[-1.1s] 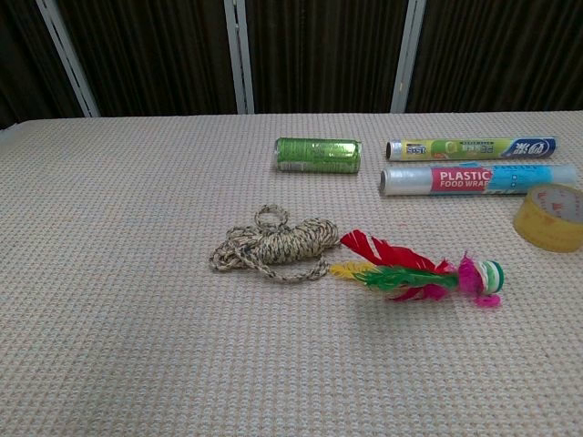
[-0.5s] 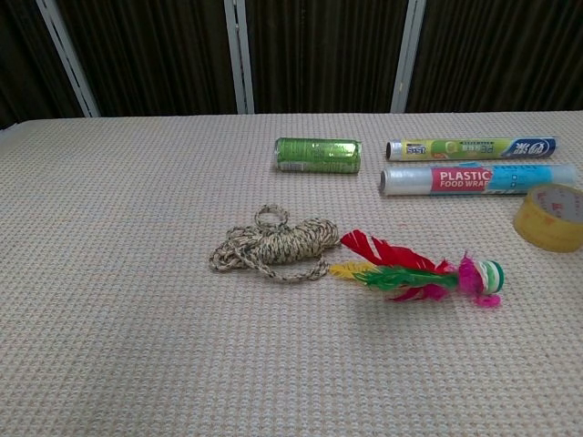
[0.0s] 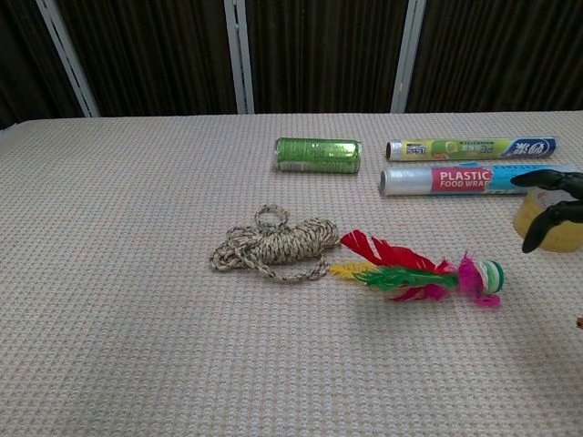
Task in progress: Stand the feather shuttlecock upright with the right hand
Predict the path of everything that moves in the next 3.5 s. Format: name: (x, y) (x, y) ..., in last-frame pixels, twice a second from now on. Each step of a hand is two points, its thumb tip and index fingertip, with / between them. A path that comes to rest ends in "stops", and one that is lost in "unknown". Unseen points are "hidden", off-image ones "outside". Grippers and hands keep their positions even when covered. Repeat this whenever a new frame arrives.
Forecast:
colorful feather shuttlecock: (423, 271) (423, 271) (422, 272) (423, 273) (446, 251) (513, 202) (523, 203) (521, 201)
right robot hand: (578, 322)/(527, 250) (481, 313)/(437, 255) (416, 311)/(383, 265) (383, 304)/(370, 278) (422, 263)/(427, 253) (523, 198)/(527, 188) outside outside

